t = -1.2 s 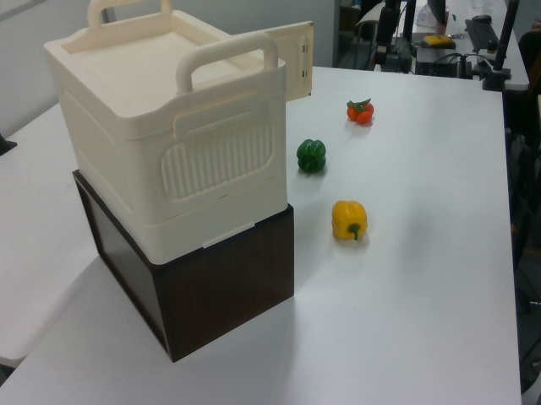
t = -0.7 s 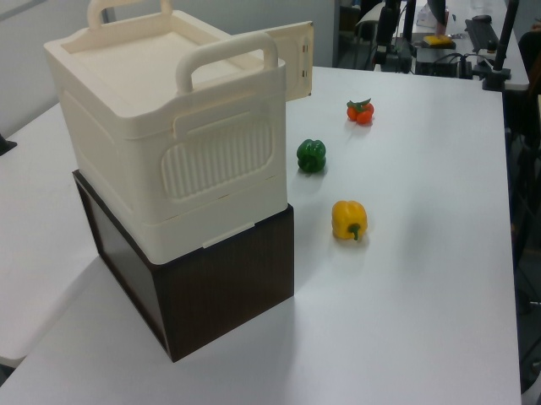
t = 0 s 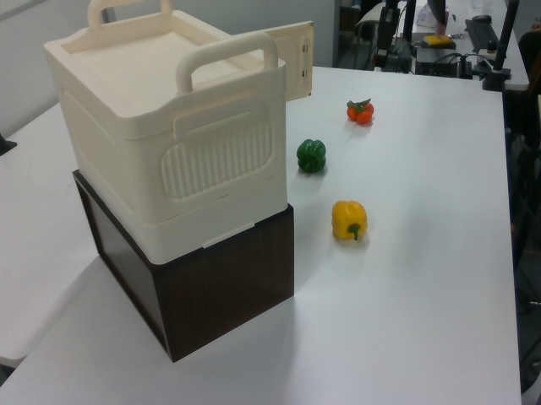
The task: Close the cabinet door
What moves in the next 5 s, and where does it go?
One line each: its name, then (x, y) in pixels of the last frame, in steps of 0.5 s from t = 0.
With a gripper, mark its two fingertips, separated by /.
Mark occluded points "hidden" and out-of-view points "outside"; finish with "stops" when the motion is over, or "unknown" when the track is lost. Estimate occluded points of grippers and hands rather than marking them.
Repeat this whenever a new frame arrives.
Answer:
cream plastic cabinet door: (263, 70) (263, 70) (263, 70) (263, 70) (263, 70) (266, 72) (269, 79) (270, 86) (264, 94) (258, 98) hidden
gripper: (382, 62)/(380, 67) (366, 52)/(366, 52) (344, 17)/(344, 17) (313, 26)/(313, 26) (283, 63)/(283, 63) (279, 76)/(279, 76) (278, 93)/(278, 93) (274, 107)/(274, 107) (269, 118)/(269, 118) (263, 126)/(263, 126) (255, 130)/(255, 130)

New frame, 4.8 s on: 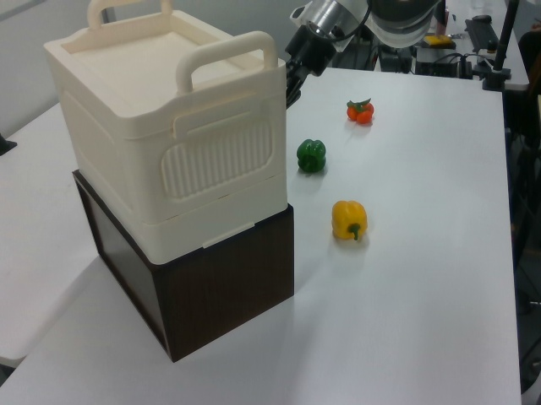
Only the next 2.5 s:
gripper: (257, 127)/(257, 127) (252, 130)/(252, 130) (266, 135)/(265, 135) (358, 110)/(354, 116) (392, 76)/(381, 90) (385, 60)/(373, 72)

